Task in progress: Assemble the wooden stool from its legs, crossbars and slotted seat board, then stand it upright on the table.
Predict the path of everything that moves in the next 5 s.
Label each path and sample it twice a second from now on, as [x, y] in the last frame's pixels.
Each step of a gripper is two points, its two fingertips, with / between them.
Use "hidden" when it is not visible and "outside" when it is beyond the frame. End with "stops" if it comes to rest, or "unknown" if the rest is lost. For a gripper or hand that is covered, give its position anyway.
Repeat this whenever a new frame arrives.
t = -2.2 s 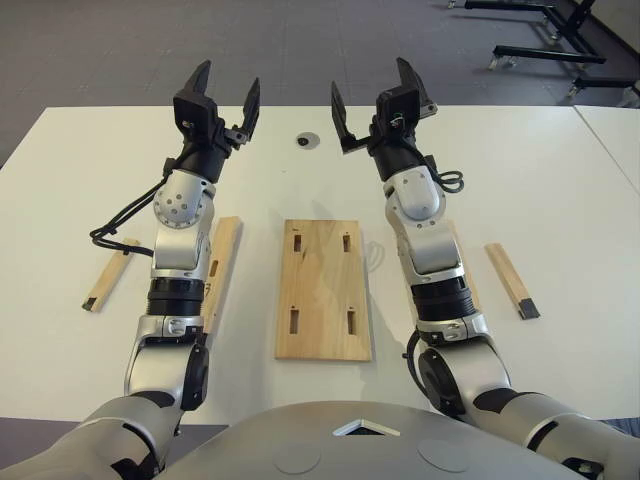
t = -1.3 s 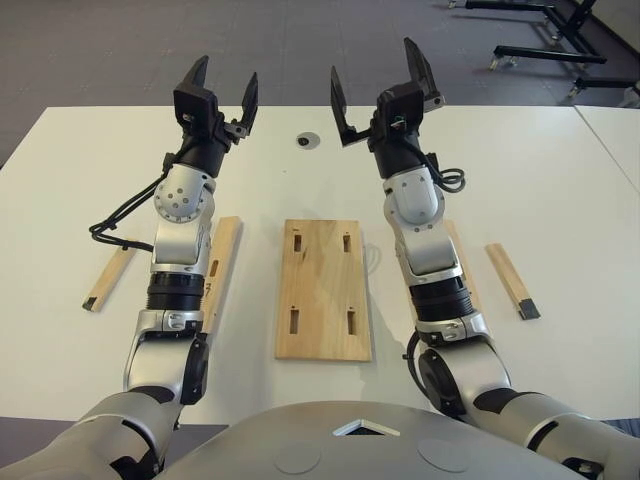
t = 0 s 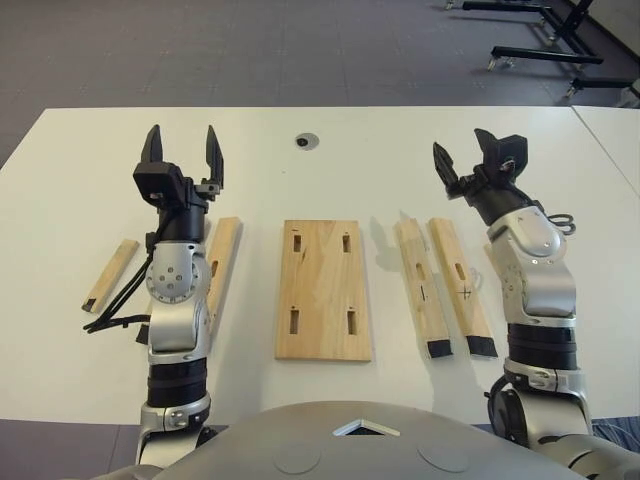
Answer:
short wooden crossbar: [512, 280] [510, 280] [500, 264] [453, 184] [375, 135] [312, 137] [318, 138] [295, 140] [288, 151] [284, 150] [220, 139]
left gripper: [158, 124]/[210, 124] [137, 142]/[192, 138] [125, 150]/[180, 144] [144, 122]/[196, 118] [208, 101]/[245, 95] [288, 100]/[309, 96] [288, 114]/[318, 124] [288, 123]/[313, 137] [291, 117]/[305, 124] [287, 111]/[296, 115] [215, 97]/[225, 102]
right gripper: [435, 142]/[475, 128] [468, 221]/[503, 210] [486, 270]/[516, 261] [443, 194]/[467, 185] [368, 151]/[386, 138] [305, 155]/[322, 139] [312, 155]/[328, 140] [292, 160]/[306, 143] [285, 169]/[300, 154] [283, 168]/[298, 153] [351, 150]/[384, 125]

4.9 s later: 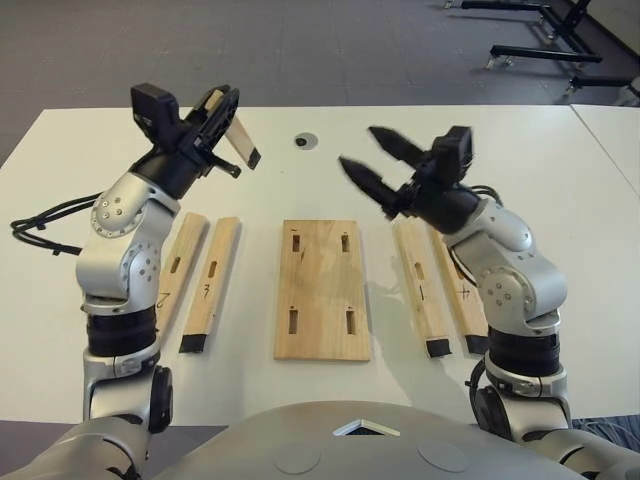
short wooden crossbar: [232, 128] [174, 185] [152, 233] [159, 236] [153, 235] [157, 241] stops
left gripper: [228, 85]/[238, 90] [163, 146]/[173, 149] [141, 200]/[151, 202] [148, 203]/[158, 205] [143, 202]/[152, 204] [145, 203]/[157, 205] [141, 188]/[159, 191] [139, 171]/[160, 173] [135, 156]/[157, 157] [111, 167]/[132, 168] [84, 232]/[105, 236]
right gripper: [339, 157]/[368, 127] [400, 123]/[446, 117] [419, 128]/[467, 126] [424, 121]/[471, 120] [425, 121]/[472, 120] [424, 121]/[471, 119] [422, 119]/[469, 118] [420, 114]/[467, 112] [416, 105]/[463, 104] [414, 100]/[462, 98] [431, 110]/[479, 111]

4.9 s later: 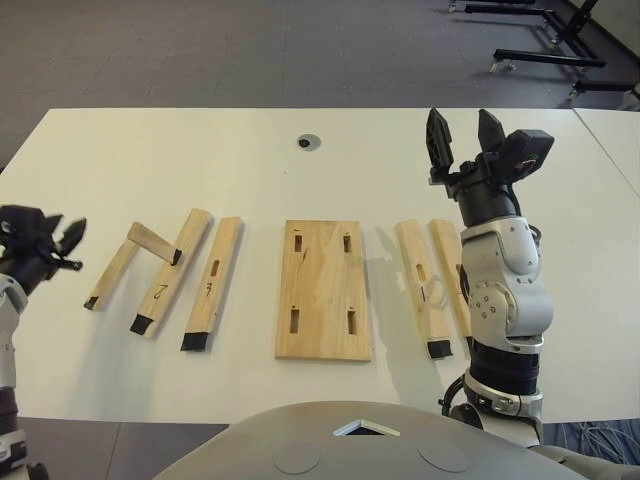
short wooden crossbar: [154, 243] [155, 243] [157, 244] [159, 244] [160, 235] [151, 78] [212, 124] [233, 148] [250, 115] [293, 107] [319, 177]
wooden leg marked 2: [172, 272] [172, 272] [172, 272] [172, 272] [174, 263] [219, 92] [309, 139] [325, 168] [342, 147] [372, 132] [380, 169]
left gripper: [62, 215]/[85, 218] [135, 264]/[155, 275] [152, 262]/[182, 281] [150, 265]/[184, 285] [156, 266]/[181, 274] [191, 129]/[223, 134] [271, 181]/[292, 197] [285, 204]/[304, 223] [277, 191]/[290, 210] [247, 175]/[253, 190] [219, 173]/[228, 183]
right gripper: [433, 108]/[481, 109] [423, 118]/[472, 117] [417, 125]/[466, 124] [411, 129]/[459, 127] [412, 125]/[460, 124] [394, 93]/[440, 88] [377, 68]/[355, 73] [345, 67]/[331, 70] [394, 33]/[379, 32] [414, 47]/[404, 36] [369, 133]/[376, 104]

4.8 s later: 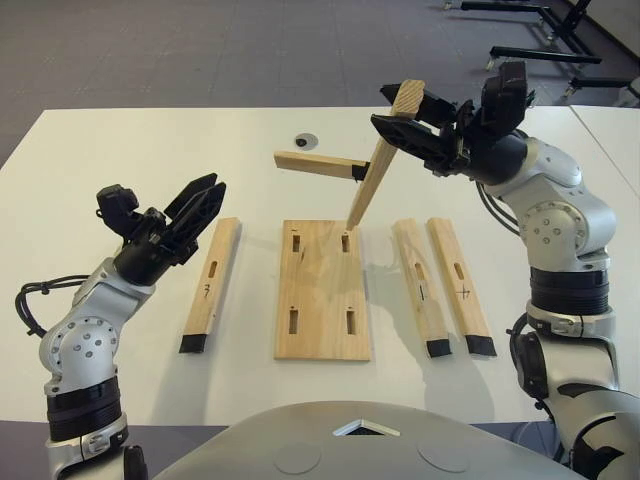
short wooden crossbar: [321, 165] [316, 194] [321, 198] [325, 198] [321, 198] [319, 206] [322, 210] [324, 206] [326, 199] stops
wooden leg marked 2: [382, 158] [377, 185] [382, 190] [386, 191] [382, 189] [379, 196] [381, 200] [384, 199] [383, 193] [379, 189] [379, 189]
left gripper: [217, 174]/[225, 183] [222, 171]/[233, 182] [226, 176]/[236, 187] [230, 181]/[239, 192] [237, 185]/[245, 197] [241, 186]/[250, 198] [243, 185]/[252, 197] [246, 194]/[255, 206] [251, 206]/[262, 218] [235, 206]/[255, 215] [200, 196]/[229, 196]
right gripper: [371, 117]/[380, 89] [365, 157]/[371, 126] [373, 163]/[378, 132] [379, 164]/[384, 133] [374, 165]/[378, 133] [372, 175]/[375, 143] [377, 178]/[379, 150] [364, 209]/[372, 184] [369, 195]/[382, 161] [414, 146]/[434, 121] [440, 142]/[474, 139]

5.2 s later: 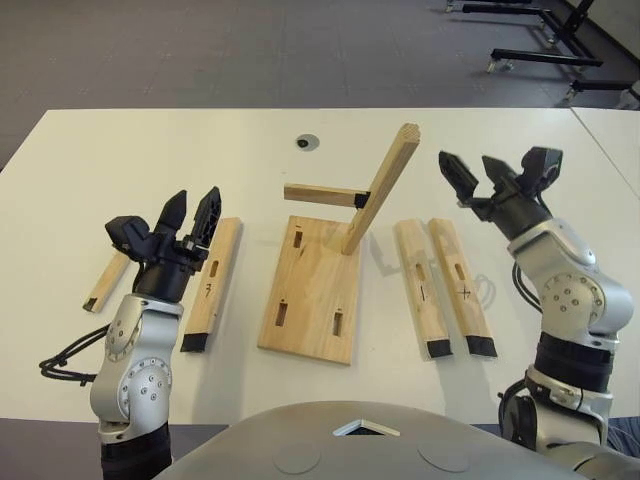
short wooden crossbar: [326, 196] [325, 196] [325, 196] [322, 198] [312, 204] stops
wooden leg marked 2: [379, 189] [379, 189] [379, 189] [377, 190] [367, 195] stops
wooden leg marked 1: [423, 287] [423, 287] [421, 286] [411, 279] [407, 233] [410, 56] [346, 66] [265, 124] [251, 135] [223, 171] [206, 194]
left gripper: [185, 190]/[217, 186] [151, 203]/[185, 193] [155, 200]/[190, 194] [170, 185]/[207, 182] [190, 164]/[226, 170] [238, 103]/[265, 139] [275, 92]/[296, 143] [309, 94]/[324, 156] [298, 112]/[309, 149] [252, 146]/[267, 176] [226, 177]/[239, 202]
right gripper: [440, 151]/[482, 156] [415, 257]/[458, 242] [398, 311]/[434, 290] [404, 305]/[430, 290] [401, 257]/[428, 245] [394, 89]/[425, 58] [371, 134]/[394, 96] [343, 233]/[355, 191] [340, 242]/[349, 199] [365, 211]/[366, 172] [413, 65]/[430, 26]

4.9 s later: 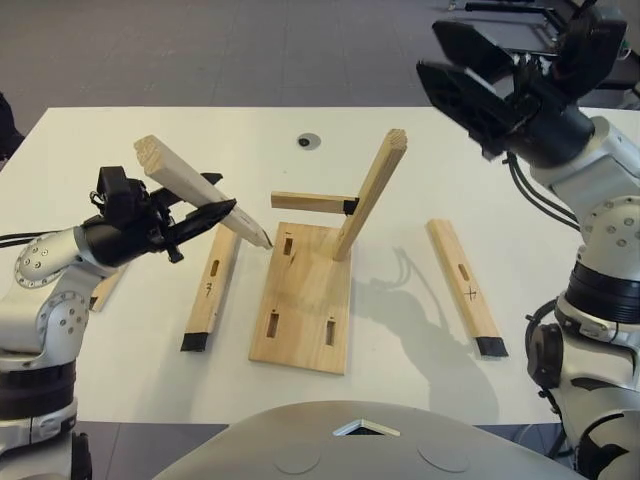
short wooden crossbar: [314, 203] [314, 203] [314, 203] [317, 202] [318, 202] [316, 203] [303, 210] [298, 218] [303, 223] stops
wooden leg marked 2: [370, 194] [370, 194] [370, 194] [374, 194] [375, 194] [372, 194] [359, 195] [355, 202] [361, 213] stops
wooden leg marked 1: [203, 193] [218, 198] [233, 203] [246, 204] [239, 212] [244, 216] [233, 218] [229, 221] [233, 223] [235, 221] [239, 216]
slotted wooden seat board: [305, 298] [305, 298] [305, 298] [306, 296] [307, 296] [307, 298] [308, 307] [306, 315] [304, 320] stops
left gripper: [223, 176]/[237, 201] [237, 181]/[249, 207] [250, 186]/[262, 213] [265, 187]/[272, 217] [260, 199]/[263, 229] [268, 206]/[266, 236] [257, 208]/[257, 236] [253, 211]/[253, 238] [257, 213]/[256, 241] [257, 210]/[256, 237] [261, 205]/[260, 229]
right gripper: [417, 64]/[433, 24] [396, 71]/[418, 33] [375, 79]/[403, 42] [352, 93]/[380, 57] [344, 96]/[372, 58] [337, 101]/[364, 63] [331, 137]/[357, 99] [325, 167]/[344, 123] [324, 184]/[336, 131] [330, 194]/[341, 138] [331, 197]/[342, 141]

